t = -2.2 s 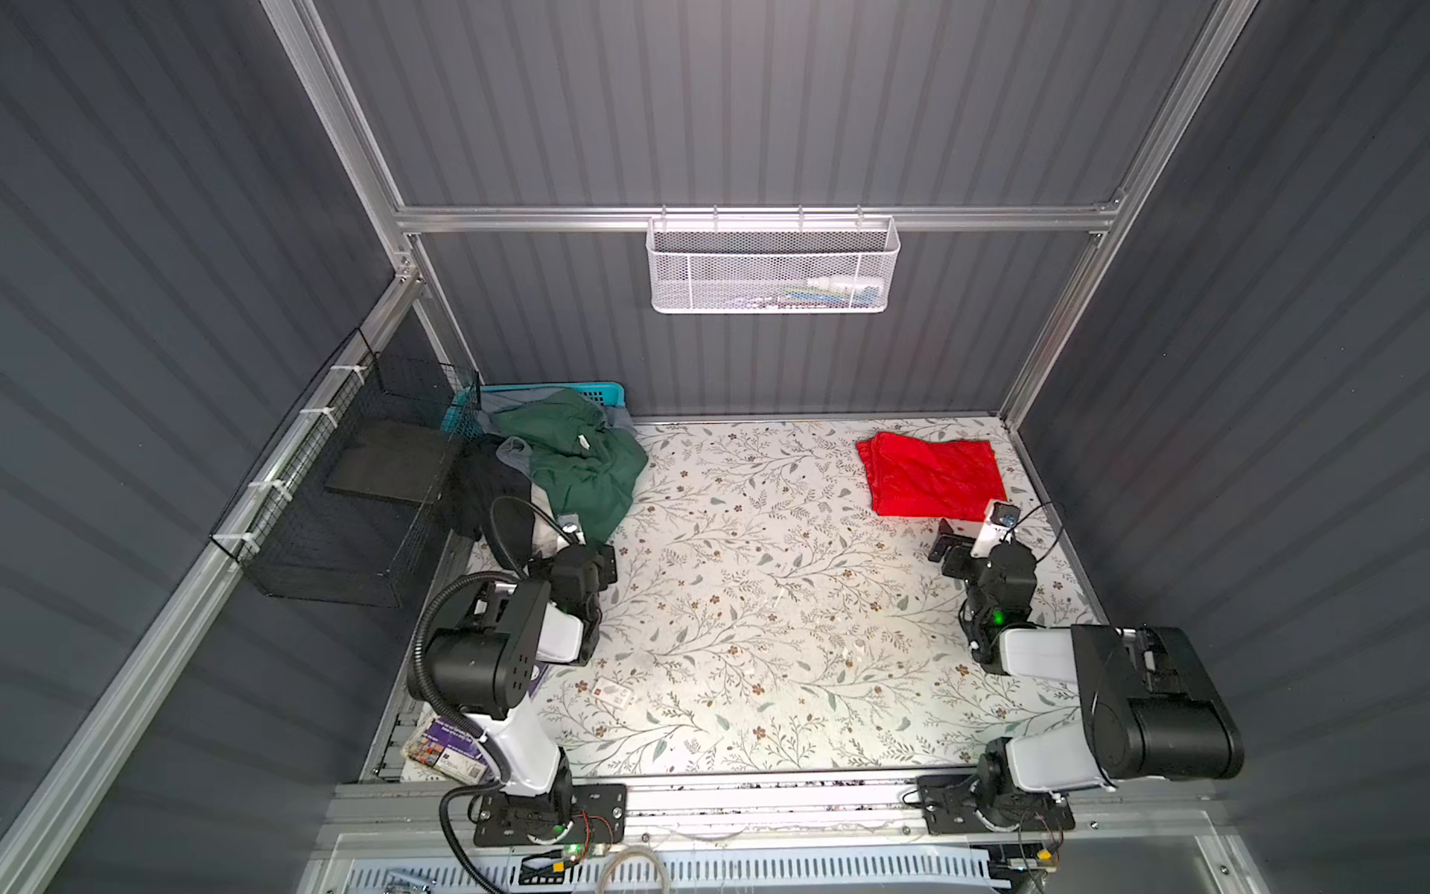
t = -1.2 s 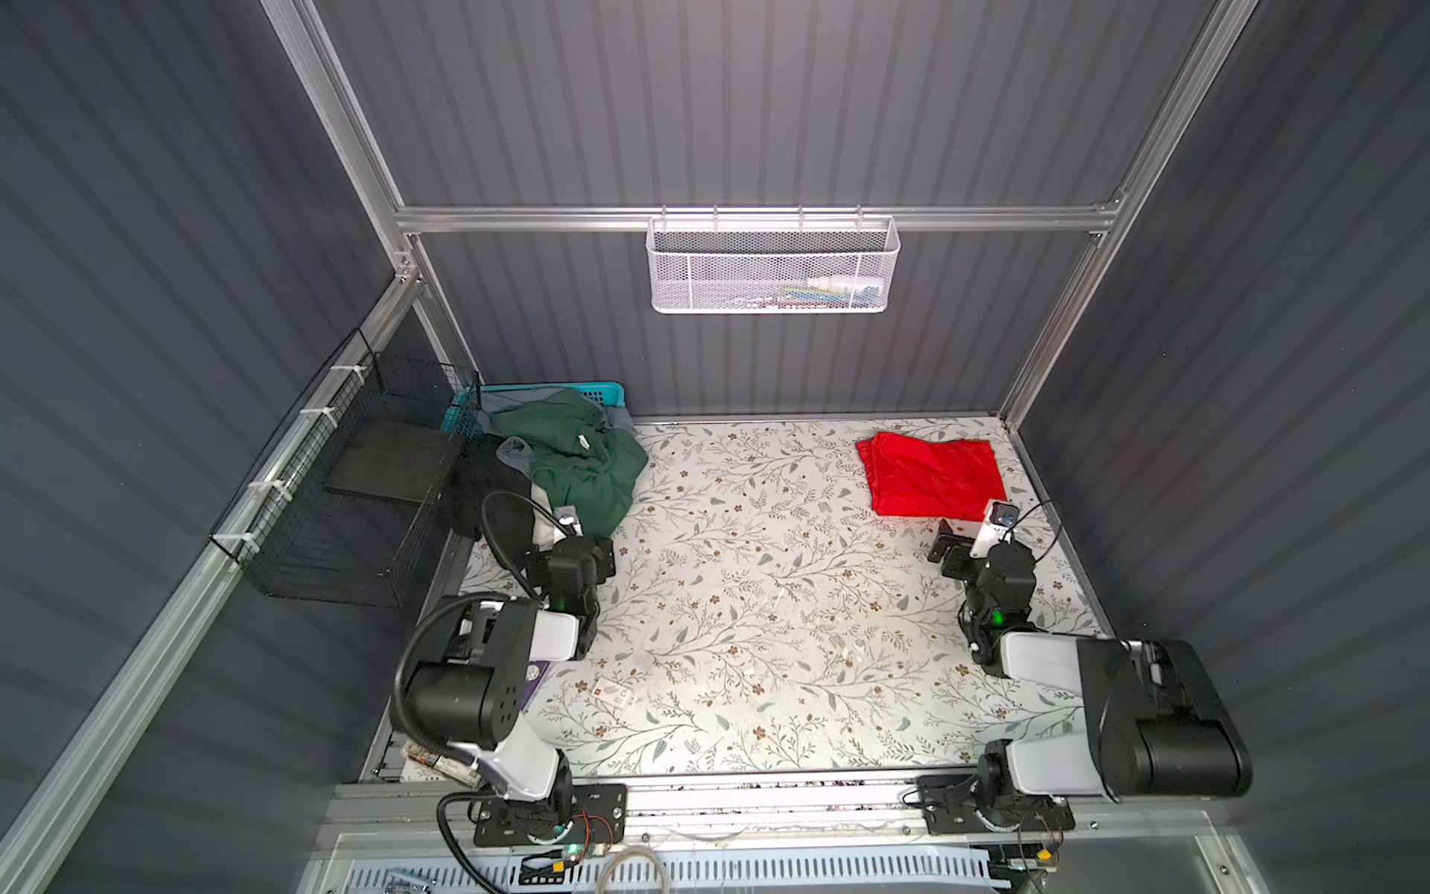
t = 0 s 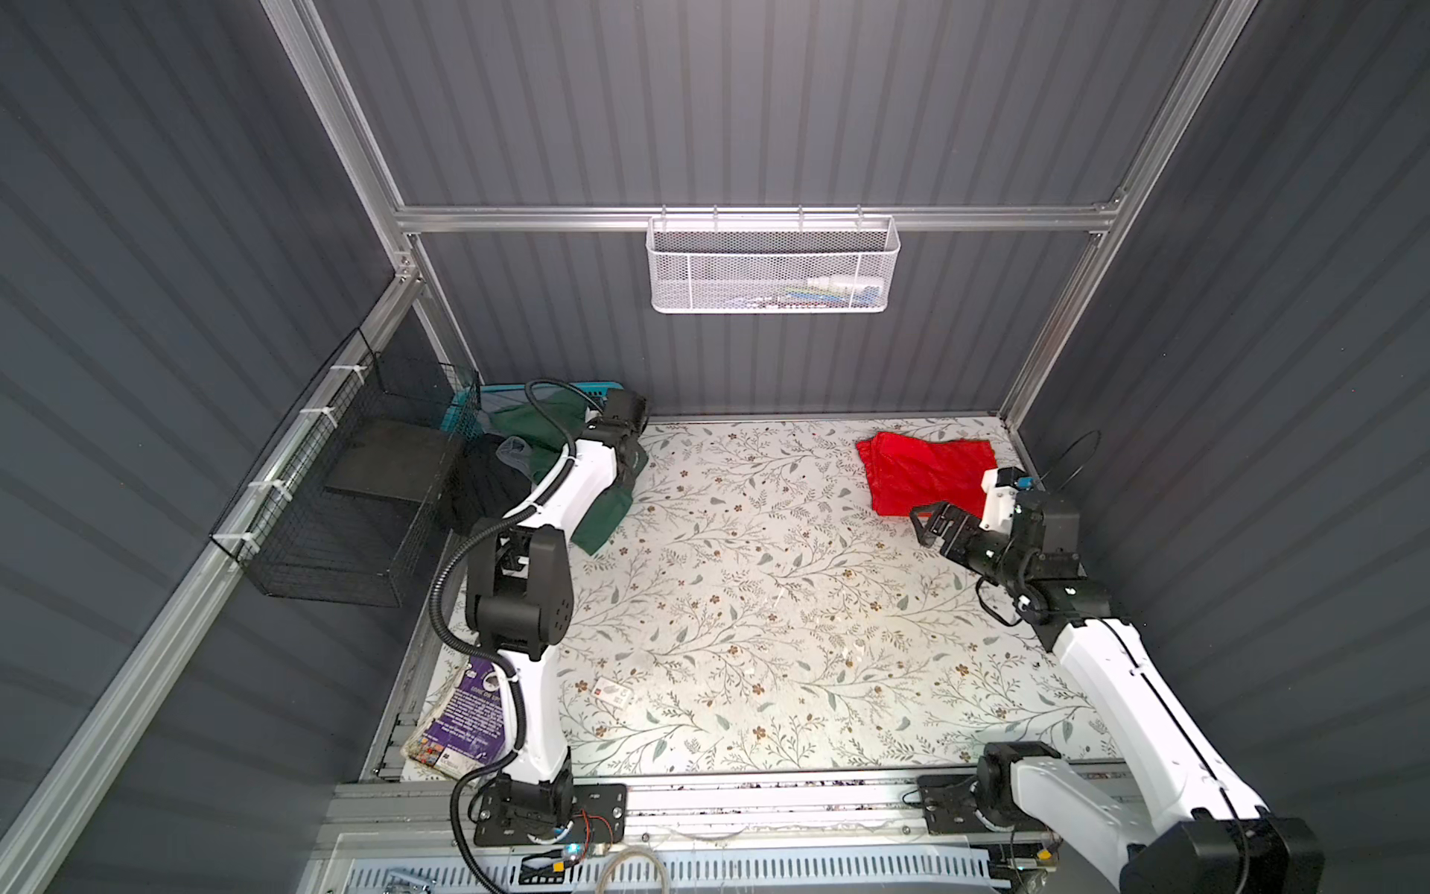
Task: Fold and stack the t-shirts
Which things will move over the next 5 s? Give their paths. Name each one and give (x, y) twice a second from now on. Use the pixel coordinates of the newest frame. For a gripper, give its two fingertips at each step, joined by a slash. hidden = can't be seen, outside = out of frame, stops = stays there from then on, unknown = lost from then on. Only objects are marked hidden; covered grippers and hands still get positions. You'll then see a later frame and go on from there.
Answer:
dark green t-shirt: (579, 463) (579, 463) (584, 461) (638, 475) (728, 523) (747, 541) (745, 541) (742, 539) (742, 539) (746, 533) (769, 541)
robot's left gripper: (568, 470)/(605, 471) (580, 458)/(581, 458) (603, 417)/(604, 417) (676, 374)/(677, 375) (734, 390)/(736, 391) (781, 437)/(781, 437) (752, 414)/(806, 422) (612, 456)/(672, 450) (605, 492)/(664, 485) (605, 493)/(664, 486) (621, 510)/(677, 507)
robot's right gripper: (913, 512)/(955, 532) (904, 523)/(944, 544) (889, 526)/(929, 547) (887, 524)/(927, 546) (896, 525)/(937, 549) (911, 552)/(956, 578) (863, 603)/(914, 614) (785, 618)/(821, 611) (777, 636)/(782, 634) (786, 623)/(786, 623) (873, 568)/(873, 568)

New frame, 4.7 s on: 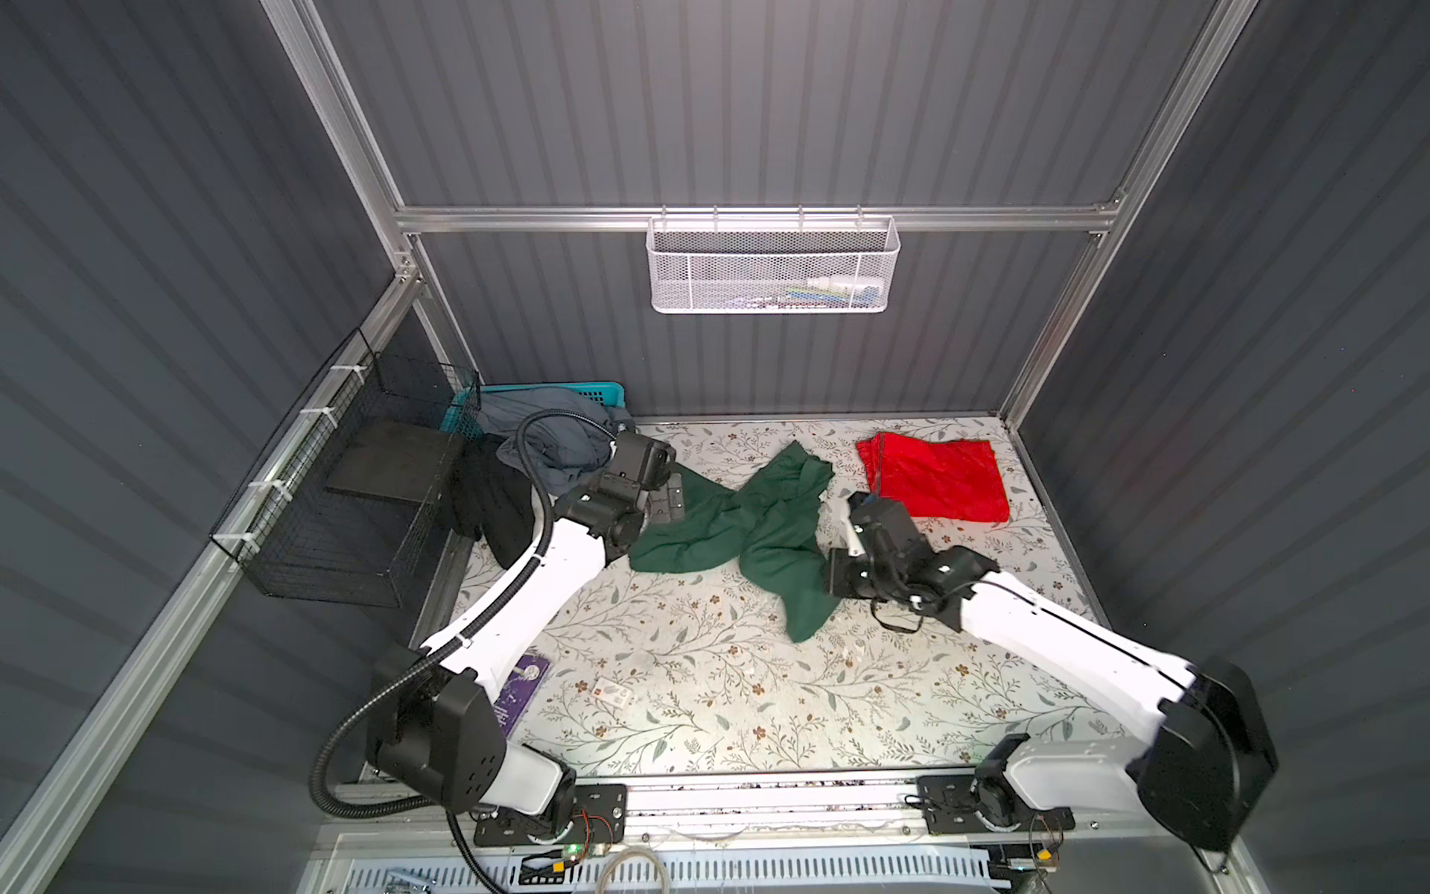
dark green t-shirt: (748, 530) (782, 549) (791, 554) (791, 554) (795, 554) (806, 550) (771, 567) (769, 568) (769, 568) (772, 562) (781, 544)
robot's left gripper: (607, 495)/(665, 489) (634, 512)/(689, 509) (686, 606)/(736, 612) (683, 631)/(723, 635) (717, 616)/(721, 617) (696, 564)/(696, 564) (613, 567)/(613, 567) (616, 574)/(617, 574) (618, 575)/(619, 575) (619, 568)/(619, 568) (622, 544)/(623, 544)
robot's right gripper: (818, 575)/(818, 575) (887, 580)/(895, 584) (880, 573)/(908, 585) (884, 569)/(915, 582) (892, 571)/(923, 586) (881, 566)/(915, 580) (806, 507)/(840, 514) (748, 484)/(776, 486) (756, 475)/(770, 475) (779, 456)/(779, 456) (856, 402)/(856, 402)

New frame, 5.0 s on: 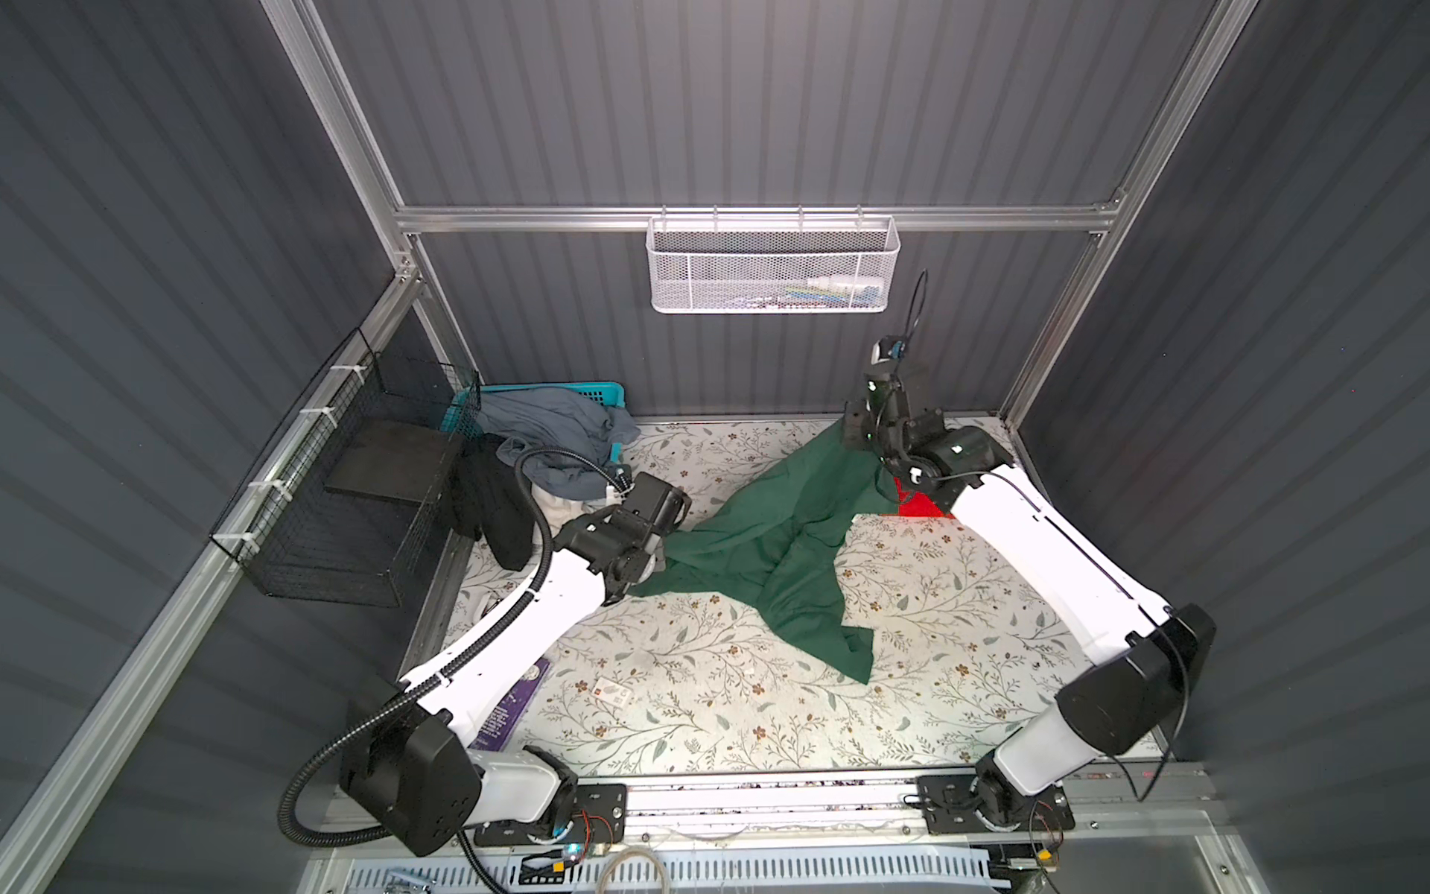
dark green t-shirt: (782, 543) (789, 561) (796, 568) (772, 537) (762, 527) (753, 547) (748, 535) (749, 485) (758, 481) stops
robot's left gripper: (623, 543)/(623, 543) (627, 541)/(628, 541) (648, 543)/(649, 543) (636, 477)/(637, 477) (564, 442)/(565, 442) (578, 440)/(579, 440) (609, 434)/(609, 434) (600, 389)/(601, 389) (507, 323)/(509, 323) (527, 323)/(528, 323) (598, 415)/(598, 415)
robot's right gripper: (861, 405)/(861, 405) (899, 476)/(899, 476) (918, 496)/(918, 496) (937, 479)/(937, 479) (1033, 452)/(1034, 452) (999, 428)/(1000, 428) (915, 414)/(915, 414) (930, 370)/(930, 370) (1083, 326)/(1083, 326) (1072, 314)/(1072, 314) (927, 381)/(927, 381)

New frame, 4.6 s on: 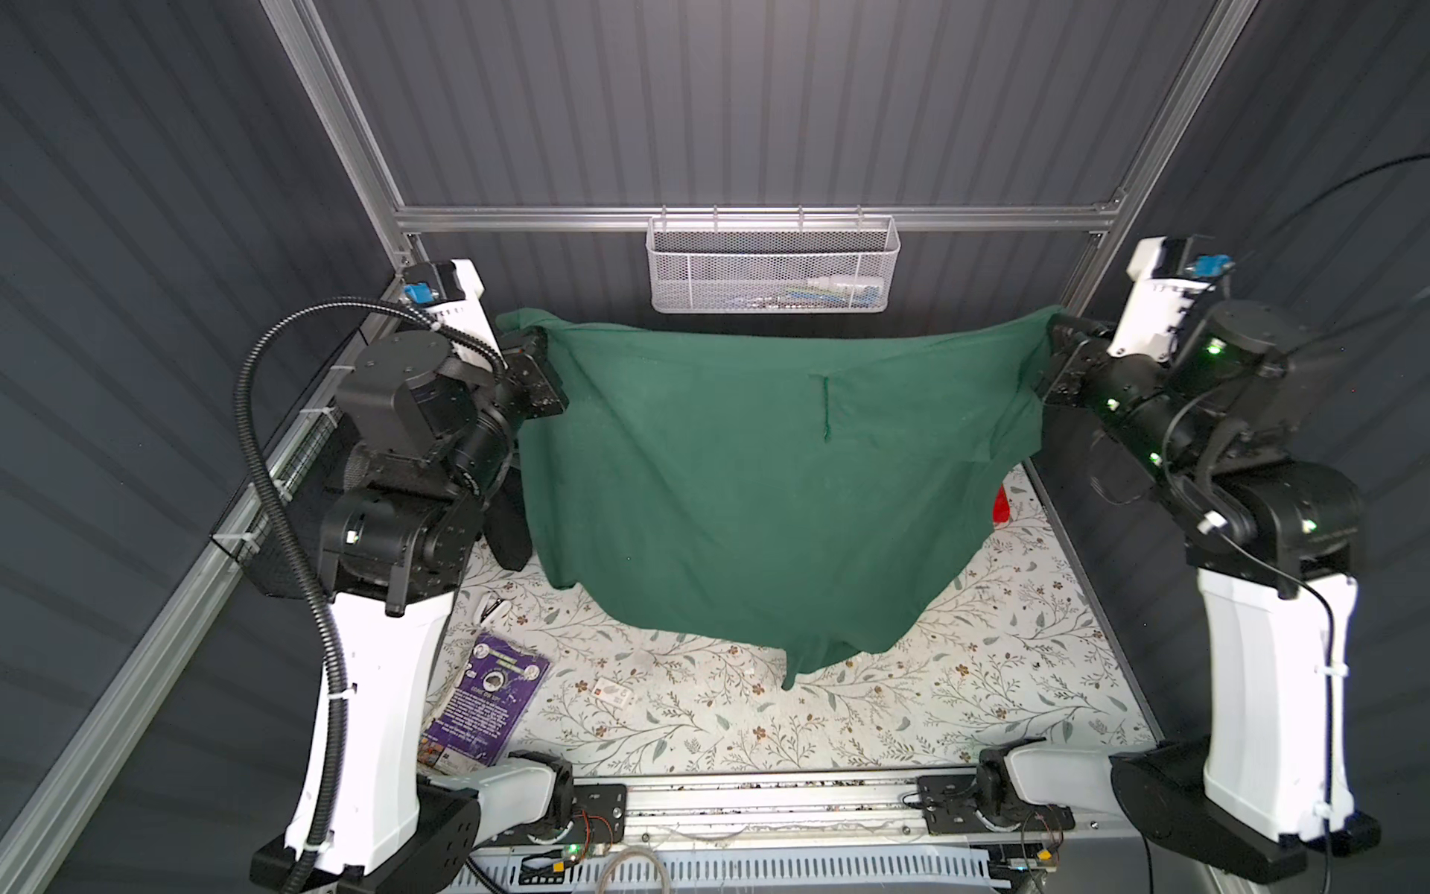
dark green t-shirt: (769, 476) (762, 477) (754, 478) (771, 475) (796, 493) (790, 509) (774, 520) (771, 529) stops
robot's left gripper: (534, 329)/(535, 328) (606, 421)/(606, 420) (594, 404)/(595, 404) (534, 386)/(535, 386) (517, 397)/(518, 397) (552, 392)/(553, 392) (608, 426)/(609, 426) (645, 439)/(646, 439) (584, 419)/(637, 406) (563, 536)/(618, 520) (582, 590)/(626, 572)
robot's right gripper: (1055, 317)/(1055, 317) (913, 381)/(913, 381) (921, 372)/(921, 372) (1039, 368)/(1039, 368) (1125, 353)/(1125, 353) (1055, 333)/(1055, 333) (916, 367)/(916, 367) (862, 380)/(871, 379) (888, 396)/(946, 400) (902, 579)/(944, 590) (900, 624)/(926, 634)

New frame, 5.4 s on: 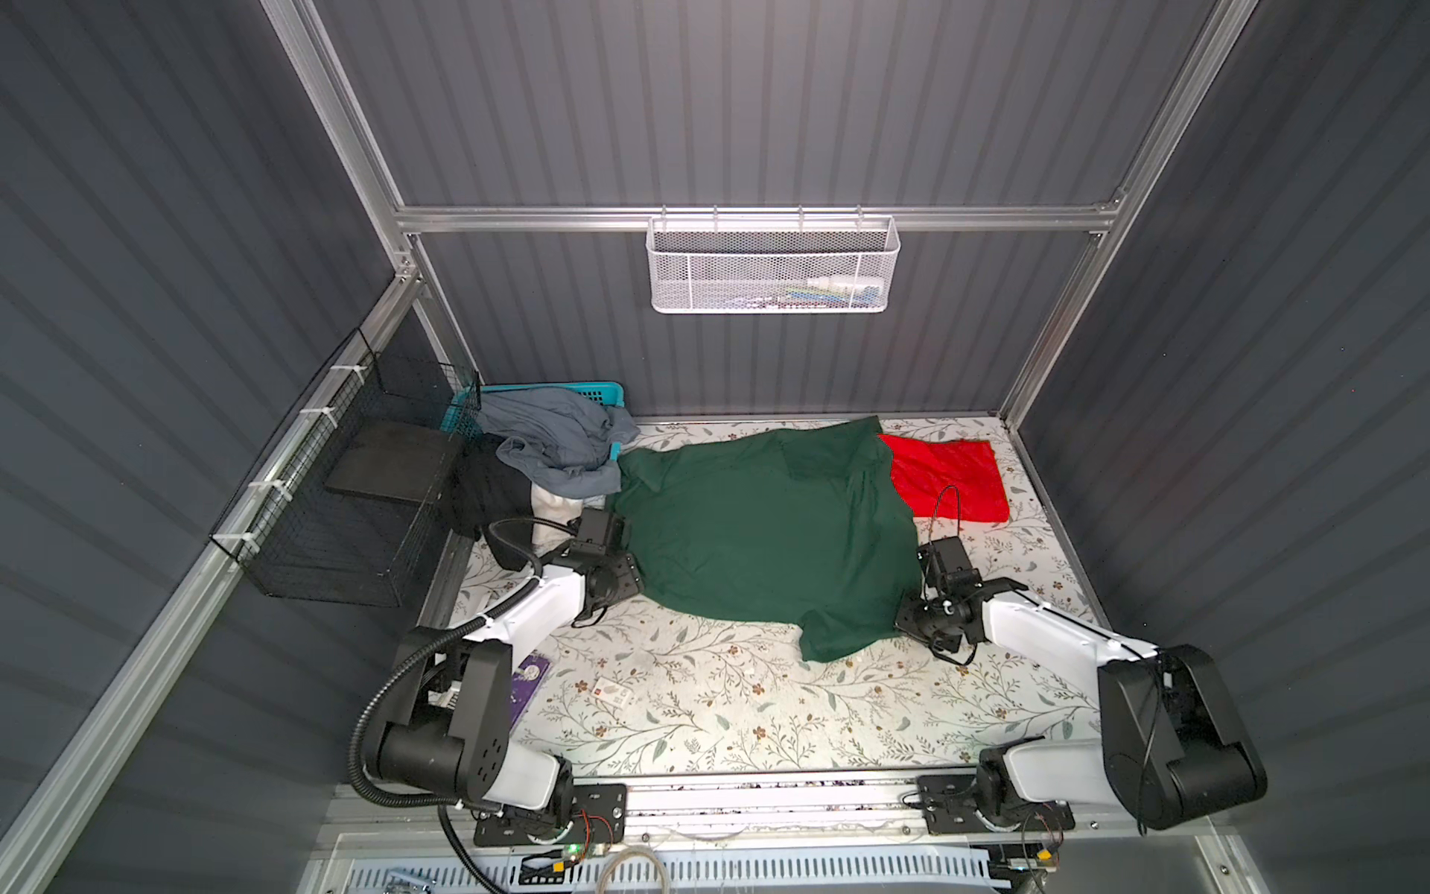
dark green t-shirt: (771, 532) (771, 532) (777, 534) (781, 542) (782, 545) (782, 545) (782, 545) (784, 539) (782, 548) (776, 559) (774, 565)
robot's left gripper: (590, 596)/(629, 579) (591, 602)/(622, 588) (587, 588)/(622, 571) (596, 584)/(625, 569) (607, 621)/(628, 609) (611, 621)/(631, 609) (625, 605)/(625, 605) (595, 593)/(595, 592) (578, 613)/(578, 613) (571, 635)/(571, 635) (572, 646)/(572, 646)
robot's right gripper: (897, 624)/(913, 632) (904, 624)/(905, 624) (923, 610)/(924, 610) (941, 615)/(941, 615) (938, 615)/(938, 615) (936, 617)/(936, 617) (935, 618)/(935, 618) (950, 612)/(950, 612) (957, 621)/(957, 621) (947, 652)/(947, 652) (943, 662)/(944, 662)

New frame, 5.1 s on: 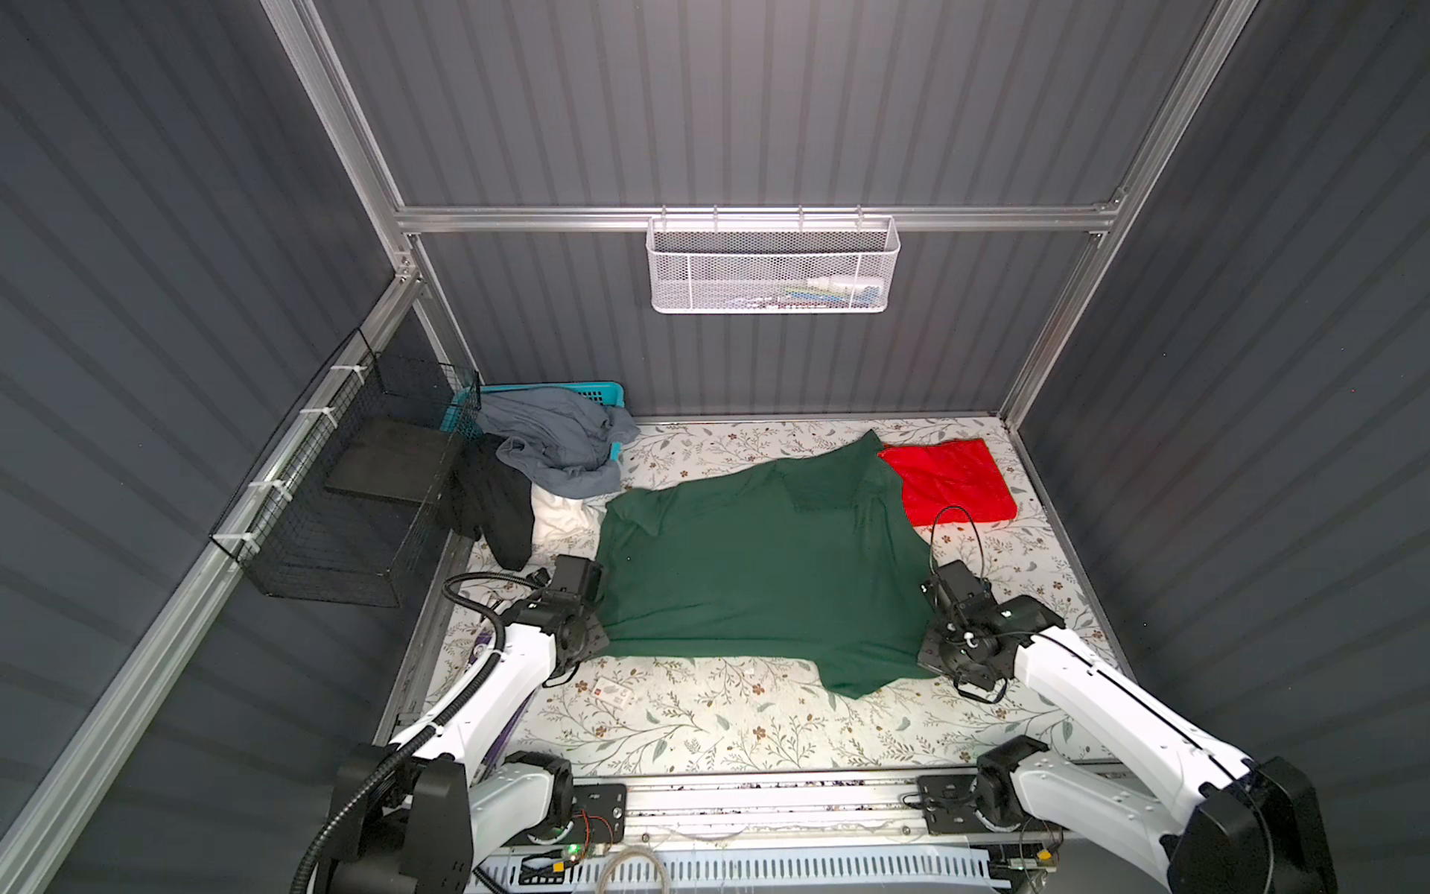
robot's left gripper: (571, 646)/(571, 646) (547, 611)/(596, 584) (600, 535)/(643, 512) (619, 513)/(658, 494) (625, 492)/(663, 472) (625, 493)/(664, 473) (626, 497)/(664, 478) (626, 508)/(664, 488) stops
robot's right gripper: (943, 662)/(943, 662) (919, 607)/(968, 628) (888, 488)/(913, 500) (879, 463)/(895, 471) (867, 476)/(881, 483) (870, 485)/(885, 492) (865, 492)/(884, 500) (863, 497)/(880, 505) (867, 484)/(877, 488) (872, 476)/(872, 476) (873, 461)/(873, 461)

